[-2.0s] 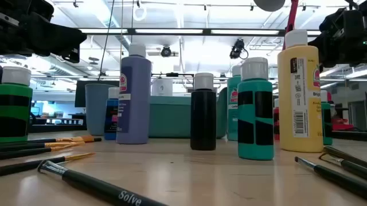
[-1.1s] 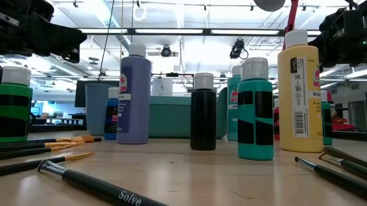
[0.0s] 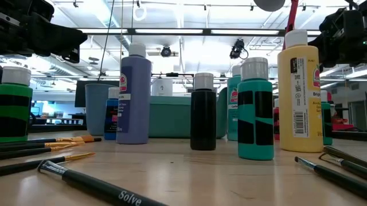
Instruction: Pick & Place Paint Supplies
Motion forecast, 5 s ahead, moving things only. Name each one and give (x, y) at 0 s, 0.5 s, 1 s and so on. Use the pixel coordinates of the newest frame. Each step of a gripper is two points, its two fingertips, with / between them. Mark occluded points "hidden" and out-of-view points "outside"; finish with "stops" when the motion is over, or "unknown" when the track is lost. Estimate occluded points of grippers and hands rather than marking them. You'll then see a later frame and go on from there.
robot's left gripper: (86, 37)/(81, 35) (86, 37)/(81, 35) (86, 37)/(81, 35) (86, 38)/(81, 35) (86, 39)/(81, 36) (87, 28)/(82, 25) (92, 33)/(88, 31) (95, 32)/(93, 31) (90, 9)/(87, 6) outside (116, 6)/(113, 0)
robot's right gripper: (283, 53)/(282, 54) (283, 53)/(282, 54) (283, 53)/(282, 54) (283, 53)/(282, 54) (284, 42)/(283, 43) (285, 32)/(284, 33) (281, 36)/(280, 38) (280, 20)/(276, 27) (272, 29)/(268, 38) (255, 23)/(251, 33) (235, 49)/(233, 56)

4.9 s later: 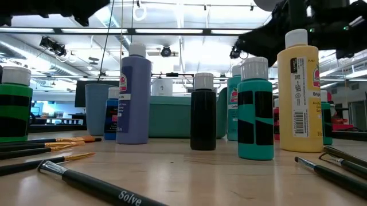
large teal paint bottle: (237, 104) (237, 104) (237, 104) (236, 101) (229, 65) (211, 51) hidden hidden hidden hidden hidden
robot's left gripper: (112, 2)/outside (125, 20)/(123, 14) (125, 18)/(124, 12) (125, 18)/(124, 12) (125, 18)/(123, 13) (125, 15)/(124, 10) stops
robot's right gripper: (236, 42)/(234, 50) (234, 68)/(234, 73) (236, 72)/(235, 77) (236, 72)/(235, 74) (235, 30)/(232, 35) (221, 19)/(221, 24) (201, 60)/(204, 62) (201, 82)/(205, 83) (202, 85)/(207, 86) (202, 85)/(207, 87) (202, 80)/(208, 81)

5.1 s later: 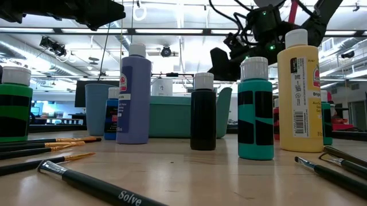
large purple paint bottle: (134, 96) (134, 96) (134, 96) (141, 95) (146, 95) (148, 96) (148, 96) (154, 96) (172, 70) (183, 50) (179, 69)
robot's left gripper: (125, 15)/(124, 10) (123, 16)/(117, 8) (131, 37)/(120, 31) (150, 49)/(138, 42) (154, 56)/(145, 53) (156, 51)/(147, 47) (160, 58)/(151, 55) (165, 58)/(157, 56) (172, 36)/(167, 31) (185, 20)/(188, 17) (179, 47)/(181, 45)
robot's right gripper: (203, 75)/(208, 77) (200, 19)/(202, 25) outside/(204, 0) stops

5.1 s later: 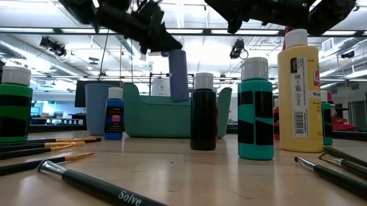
large purple paint bottle: (178, 72) (179, 88) (184, 106) (190, 106) stops
robot's left gripper: (178, 49)/(181, 47) (180, 66)/(183, 64) (184, 85)/(188, 84) (191, 84)/(195, 83) (191, 87)/(195, 86) (190, 86)/(195, 84) (188, 77)/(193, 75) (181, 57)/(185, 53) (183, 51)/(186, 49) stops
robot's right gripper: outside outside/(204, 2) outside/(204, 2) outside/(204, 3) outside/(204, 3) outside/(211, 3) outside outside/(276, 7) (288, 6)/(268, 17) (291, 23)/(270, 32) (291, 40)/(271, 47)

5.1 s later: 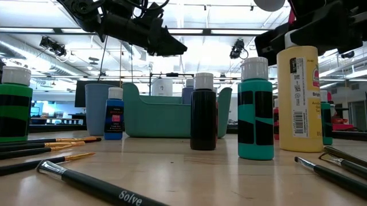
large yellow paint bottle: (299, 93) (270, 72) (227, 35) (218, 66) (212, 89) (211, 100) (211, 104) stops
robot's left gripper: (183, 51)/(187, 48) (178, 16)/(178, 8) outside outside outside (158, 1)/outside (158, 1)/outside (158, 1)/outside (137, 30)/(128, 12) (109, 69)/(104, 58) (115, 86)/(110, 80)
robot's right gripper: (289, 40)/(273, 46) outside (228, 5)/(229, 9) (207, 52)/(210, 53) (200, 77)/(203, 78) (201, 82)/(204, 83) (199, 83)/(204, 85) (198, 76)/(203, 78) (199, 33)/(202, 39) (200, 26)/(202, 33) (200, 26)/(202, 33)

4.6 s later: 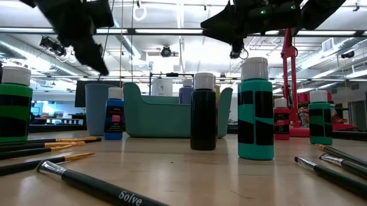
small blue paint bottle: (114, 114) (114, 114) (114, 114) (115, 114) (135, 99) (154, 84) hidden hidden hidden (171, 117) (171, 117)
robot's left gripper: (106, 76)/(102, 67) (116, 87)/(112, 82) (120, 92)/(117, 89) (123, 101)/(121, 100) (147, 55)/(144, 48) (162, 48)/(165, 45) (165, 95)/(170, 95) (168, 100)/(173, 100) (171, 100)/(176, 100) (171, 92)/(176, 92) (156, 47)/(157, 40)

